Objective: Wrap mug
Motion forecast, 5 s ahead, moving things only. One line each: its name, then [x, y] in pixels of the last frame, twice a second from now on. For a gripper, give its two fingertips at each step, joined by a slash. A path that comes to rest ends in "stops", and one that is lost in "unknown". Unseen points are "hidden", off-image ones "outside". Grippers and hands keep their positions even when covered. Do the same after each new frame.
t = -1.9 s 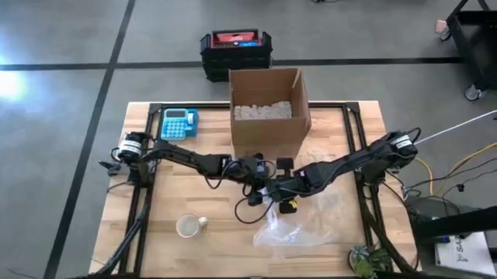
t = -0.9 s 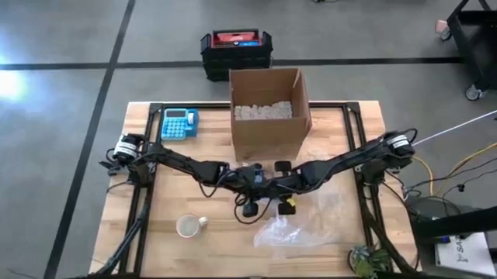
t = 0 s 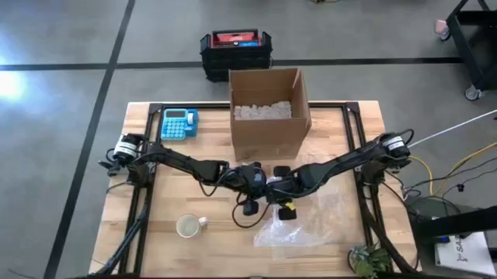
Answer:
bubble-wrapped mug: [269, 187] [269, 187] [268, 187] [267, 189] [266, 190] [266, 190] [269, 189] [272, 180] [271, 118] [268, 79] [271, 86]
left gripper: [268, 191]/[269, 187] [268, 191]/[269, 187] [268, 191]/[269, 187] [260, 194]/[262, 186] [254, 196]/[256, 185] [261, 195]/[262, 186] [263, 193]/[264, 188] [260, 186]/[261, 182] [260, 125]/[259, 120] [262, 83]/[261, 77] [265, 90]/[263, 85]
right gripper: [263, 198]/[262, 189] [262, 188]/[262, 180] [262, 191]/[261, 185] [262, 193]/[261, 189] [262, 194]/[262, 190] [263, 194]/[262, 189] [272, 195]/[272, 185] [298, 193]/[297, 183] [292, 201]/[291, 193] [282, 208]/[280, 201] [281, 209]/[280, 202]

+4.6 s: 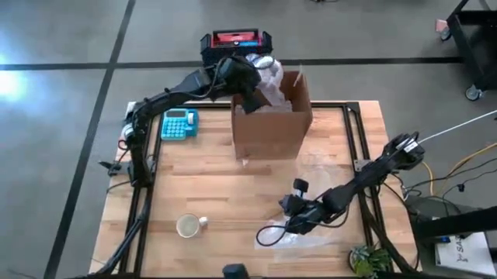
bubble-wrapped mug: [267, 78] [272, 88] [266, 104] [263, 122] [266, 125] [265, 124] [263, 120] [260, 117] [256, 109] stops
open cardboard box: [271, 115] [273, 116] [269, 122] [264, 135] [266, 137] [267, 137] [273, 133] [270, 129] [265, 122] stops
left gripper: [262, 81]/[261, 76] [266, 92]/[264, 87] [260, 107]/[259, 102] [258, 122]/[257, 117] [260, 127]/[258, 115] [256, 111]/[255, 97] [248, 143]/[249, 131] [220, 191]/[220, 181] [209, 211]/[211, 203] [201, 216]/[205, 208] [212, 220]/[215, 212]
right gripper: [281, 209]/[280, 202] [281, 209]/[280, 202] [281, 209]/[280, 202] [281, 209]/[280, 202] [281, 209]/[280, 202] [277, 203]/[275, 197] [280, 188]/[280, 184] [270, 194]/[269, 189] [259, 173]/[258, 168] [277, 201]/[276, 193] [280, 230]/[278, 224]

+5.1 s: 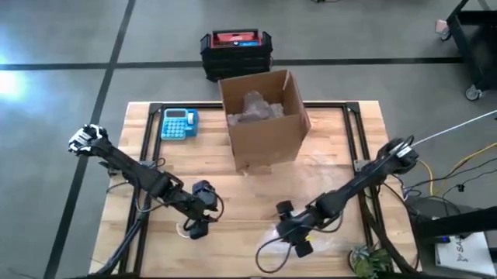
bubble wrap sheet: [304, 225] [295, 214] [286, 203] [284, 198] [282, 198] [278, 197] [279, 197] [282, 197] [280, 199] stops
left gripper: [215, 221]/[218, 212] [223, 217]/[225, 207] [231, 213]/[232, 204] [242, 214]/[242, 208] [245, 215]/[246, 212] [235, 217]/[237, 214] [233, 213]/[235, 210] [241, 209]/[243, 206] [235, 209]/[236, 206] [225, 208]/[227, 205] [232, 206]/[234, 203]
right gripper: [280, 236]/[277, 229] [275, 215]/[273, 211] [274, 192]/[273, 188] [266, 187]/[265, 183] [264, 189]/[264, 185] [282, 186]/[282, 182] [301, 194]/[302, 190] [313, 201]/[314, 197] [317, 202]/[318, 198] [324, 206]/[324, 202] [324, 206]/[324, 202]

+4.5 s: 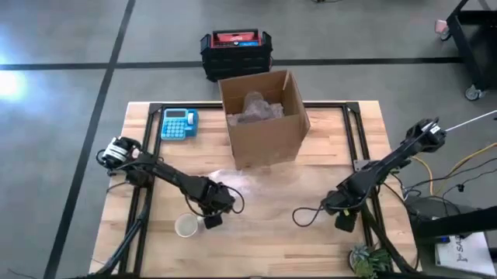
white mug: [188, 225] [188, 225] [188, 225] [188, 225] [188, 225] [188, 225] [188, 225] [188, 225] [209, 217] [230, 209] [252, 201]
bubble wrap sheet: [280, 201] [280, 202] [281, 202] [280, 202] [280, 202] [280, 202] [276, 203] [273, 204] [269, 205] [265, 206] [261, 208]
left gripper: [225, 208]/[227, 205] [232, 206]/[234, 203] [239, 204]/[241, 201] [234, 202]/[235, 198] [228, 203]/[226, 195] [224, 196]/[224, 187] [194, 200]/[193, 191] [191, 222]/[194, 213] [211, 213]/[213, 206] [230, 204]/[232, 199] [250, 195]/[251, 191]
right gripper: [324, 206]/[324, 202] [324, 206]/[324, 202] [324, 205]/[324, 201] [312, 212]/[312, 208] [315, 215]/[314, 208] [305, 205]/[307, 198] [301, 204]/[303, 198] [297, 204]/[298, 198] [287, 206]/[288, 200] [277, 208]/[277, 203] [267, 211]/[266, 205]

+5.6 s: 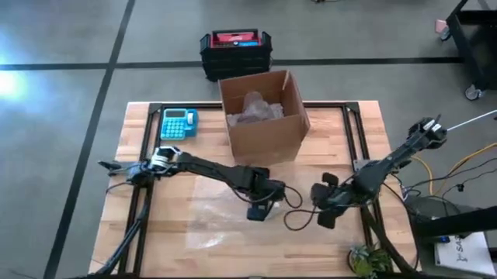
white mug: [269, 206] [270, 206] [271, 199] stops
bubble wrap sheet: [261, 208] [261, 208] [261, 208] [261, 208] [256, 207] [247, 206] [239, 208] [236, 211] [237, 212] stops
left gripper: [269, 201]/[269, 198] [271, 201]/[271, 197] [273, 196]/[274, 189] [262, 193]/[263, 184] [251, 193]/[252, 185] [248, 194]/[249, 185] [259, 194]/[259, 186] [267, 195]/[267, 188] stops
right gripper: [312, 198]/[315, 190] [321, 195]/[325, 187] [326, 194]/[330, 186] [326, 198]/[329, 193] [313, 196]/[314, 192] [292, 194]/[293, 191] [271, 201]/[272, 197] [265, 206]/[266, 202] [270, 204]/[270, 197] [278, 200]/[278, 191] [283, 199]/[283, 190]

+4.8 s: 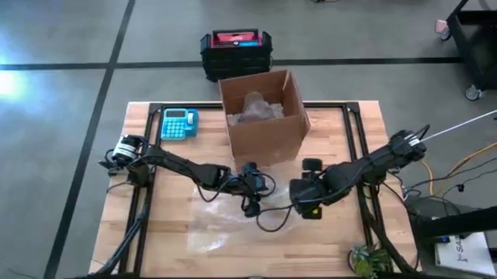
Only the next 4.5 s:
right gripper: [290, 196]/[290, 187] [273, 204]/[273, 196] [264, 201]/[264, 195] [263, 200]/[263, 195] [263, 198]/[263, 194] [263, 196]/[263, 192] [262, 196]/[262, 192] [261, 197]/[261, 192] [261, 197]/[261, 192] [260, 192]/[260, 185]

